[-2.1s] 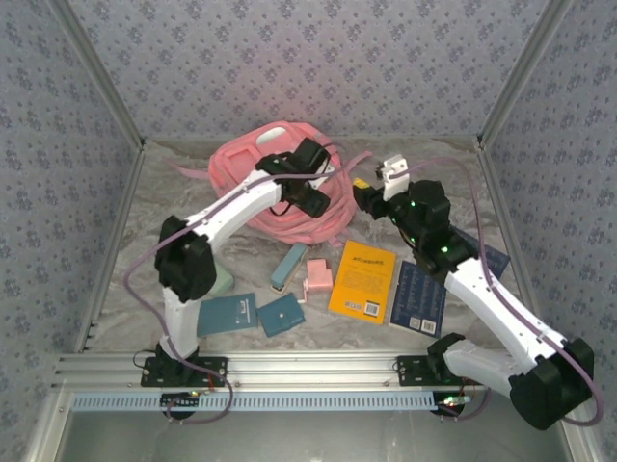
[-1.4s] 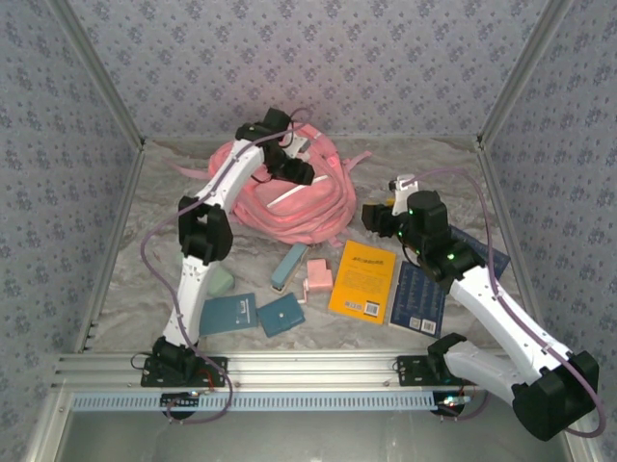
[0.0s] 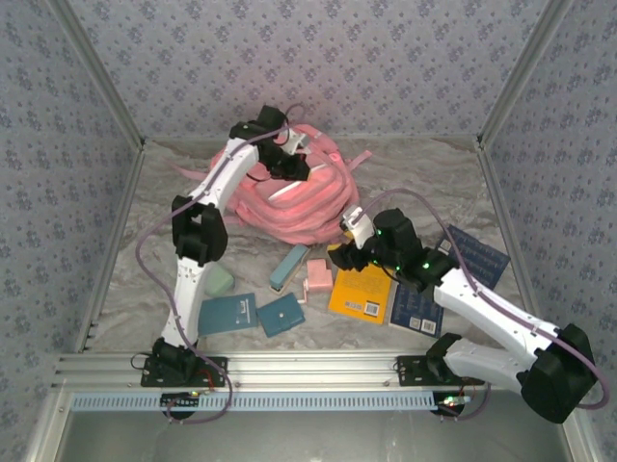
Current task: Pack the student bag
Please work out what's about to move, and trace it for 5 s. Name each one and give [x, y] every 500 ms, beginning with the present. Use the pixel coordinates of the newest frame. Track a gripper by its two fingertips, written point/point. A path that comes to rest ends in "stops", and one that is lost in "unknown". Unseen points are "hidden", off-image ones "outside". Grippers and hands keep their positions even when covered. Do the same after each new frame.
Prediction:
pink backpack: [286, 184] [283, 181] [285, 179] [283, 179] [281, 178] [279, 177] [285, 180] [291, 183] [294, 184] [302, 183] [301, 179]
light blue stapler: [288, 268] [288, 268] [288, 268] [285, 269] [283, 266] [274, 233] [334, 198] [381, 177] hidden hidden hidden
robot's left gripper: [308, 180]/[308, 180] [294, 146]/[294, 146] [295, 150]/[295, 150] [292, 146]/[292, 146] [289, 144]/[289, 144] [289, 146]/[289, 146] [287, 134]/[287, 134] [288, 130]/[288, 130] [295, 130]/[295, 130] [301, 128]/[301, 128] [295, 122]/[295, 122]
robot's right gripper: [330, 247]/[344, 233] [307, 251]/[307, 226] [296, 280]/[286, 258] [294, 273]/[283, 254] [291, 264]/[285, 255] [280, 235]/[279, 223] [336, 196]/[346, 192] [362, 182]/[370, 187] [316, 184]/[320, 190] [279, 176]/[284, 183] [250, 183]/[262, 196]

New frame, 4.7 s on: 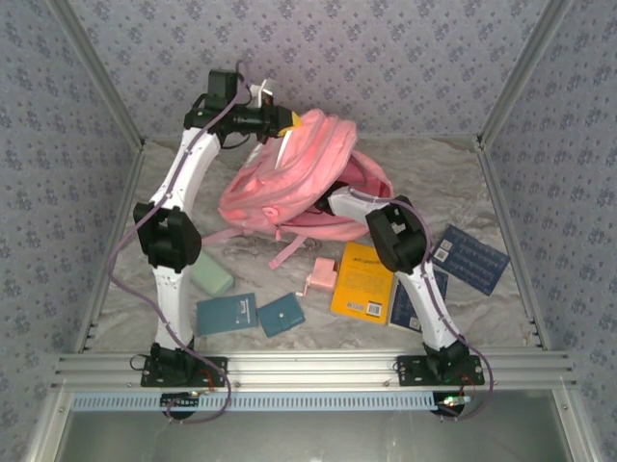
pink backpack: [306, 183] [298, 176] [292, 172] [295, 177] [297, 182] [297, 182] [295, 181] [294, 181] [294, 181] [301, 187] [307, 189]
pink crank pencil sharpener: [322, 275] [322, 275] [322, 275] [322, 275] [322, 275] [322, 275] [322, 276] [323, 275] [331, 249] [363, 223] hidden
robot's left gripper: [300, 124]/[300, 124] [290, 117]/[290, 117] [280, 114]/[280, 114] [291, 123]/[291, 123] [294, 131]/[294, 131] [291, 130]/[291, 130] [288, 129]/[288, 129] [288, 129]/[288, 129] [288, 128]/[288, 128] [303, 133]/[303, 133] [307, 130]/[307, 130]
robot's right gripper: [272, 180]/[277, 187] [256, 179]/[272, 194] [294, 175]/[314, 186] [328, 196]/[359, 200] [317, 256]/[352, 256] [309, 268]/[342, 277] [313, 268]/[342, 279] [317, 268]/[337, 275] [317, 242]/[339, 247] [362, 212]/[384, 220] [334, 197]/[351, 206]

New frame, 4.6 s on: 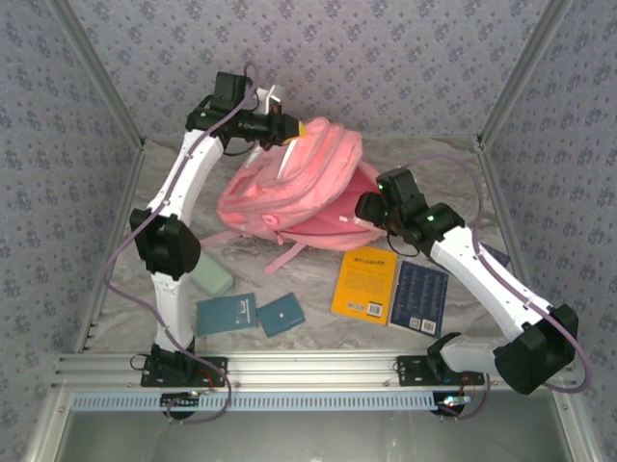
pink backpack: [303, 189] [308, 190] [312, 191] [316, 191] [315, 191] [310, 189] [303, 187] [298, 184] [287, 177] stops
robot's left gripper: [305, 133]/[305, 133] [308, 129]/[308, 129] [310, 130]/[310, 130] [300, 128]/[300, 128] [299, 130]/[299, 130] [294, 130]/[294, 130] [291, 129]/[291, 129] [285, 127]/[285, 127] [272, 122]/[272, 122] stops
robot's right gripper: [364, 206]/[384, 214] [327, 197]/[344, 207] [287, 193]/[300, 205] [264, 204]/[282, 217] [278, 209]/[303, 219] [326, 198]/[353, 206] [307, 240]/[332, 227] [227, 280]/[244, 248] [198, 289]/[213, 259] [202, 294]/[217, 266] [210, 289]/[222, 269]

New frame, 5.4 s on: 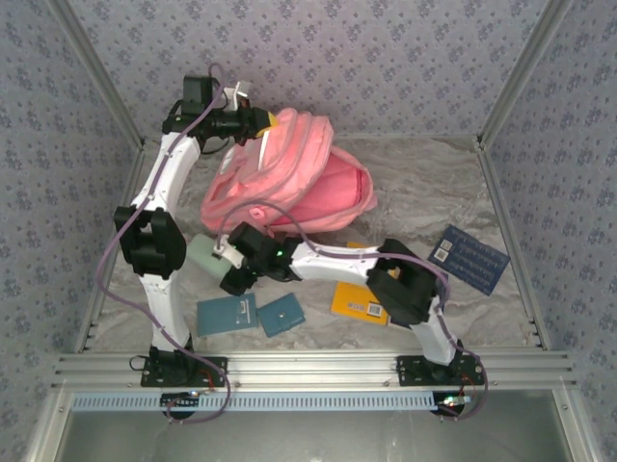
pink backpack: [287, 178] [291, 184] [301, 192] [311, 200] [321, 209] [320, 205] [317, 199] [319, 200] [313, 193] [313, 189] [309, 189]
light green case: [214, 259] [283, 244] [355, 218] [366, 208] [336, 207] [327, 205] hidden hidden [313, 190] [315, 184] hidden
robot's left gripper: [277, 123]/[277, 123] [290, 131]/[290, 131] [301, 138]/[301, 138] [306, 142]/[306, 142] [313, 144]/[313, 144] [317, 146]/[317, 146] [314, 143]/[314, 143] [301, 134]/[301, 134] [292, 125]/[292, 125] stops
robot's right gripper: [226, 282]/[238, 261] [294, 275]/[310, 252] [370, 239]/[395, 225] [367, 247]/[389, 236] [347, 229]/[365, 211] [328, 206]/[344, 186] [324, 191]/[338, 164] [330, 201]/[345, 174] [335, 202]/[357, 179] [353, 206]/[381, 193] [348, 192]/[379, 184]

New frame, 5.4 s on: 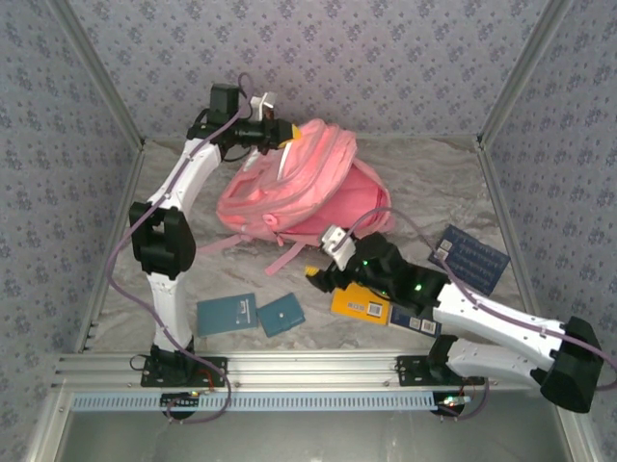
pink backpack: [306, 189] [304, 190] [300, 191] [295, 191] stops
small teal notebook: [227, 314] [227, 314] [226, 313] [225, 311] [223, 308] [227, 301] [236, 296] stops
robot's left gripper: [299, 136]/[299, 136] [302, 143]/[302, 143] [297, 147]/[297, 147] [294, 148]/[294, 148] [294, 149]/[294, 149] [297, 150]/[297, 150] stops
robot's right gripper: [308, 266]/[328, 239] [282, 304]/[292, 275] [249, 320]/[252, 288] [245, 335]/[241, 305] [242, 318]/[241, 311] [246, 306]/[246, 306] [281, 294]/[281, 294] [294, 283]/[294, 283] [294, 276]/[300, 266] [289, 301]/[291, 279] [288, 334]/[288, 308]

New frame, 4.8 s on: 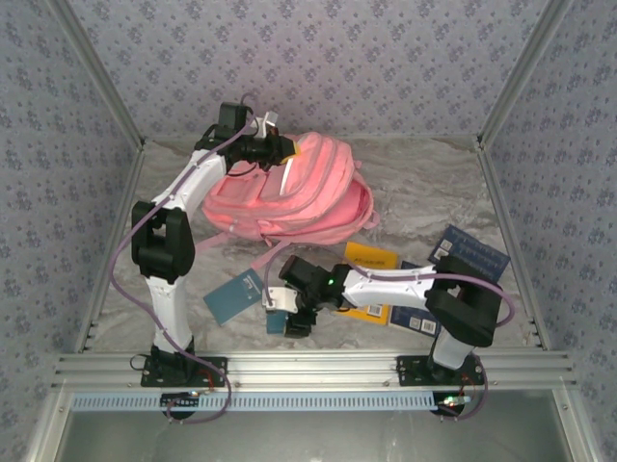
pink backpack: [290, 193] [290, 193] [290, 193] [290, 193] [293, 190] [299, 191] [305, 192] [311, 193] [314, 193] [313, 190] [312, 198]
teal snap wallet: [287, 317] [283, 317] [284, 305] [294, 265] [366, 221] hidden hidden hidden hidden hidden hidden
robot's left gripper: [299, 153]/[299, 153] [299, 153]/[299, 153] [299, 153]/[299, 153] [302, 155]/[302, 155] [303, 144]/[303, 144] [306, 137]/[306, 137] [308, 135]/[308, 135] [311, 133]/[311, 133] [312, 131]/[312, 131] [301, 128]/[301, 128] [317, 143]/[317, 143]
robot's right gripper: [287, 329]/[287, 304] [285, 332]/[284, 307] [286, 309]/[286, 303] [299, 276]/[301, 273] [368, 232]/[369, 232] [383, 220]/[383, 220] [349, 189]/[349, 189] [307, 172]/[307, 172] [282, 170]/[291, 182] [320, 178]/[336, 191] [378, 196]/[399, 206]

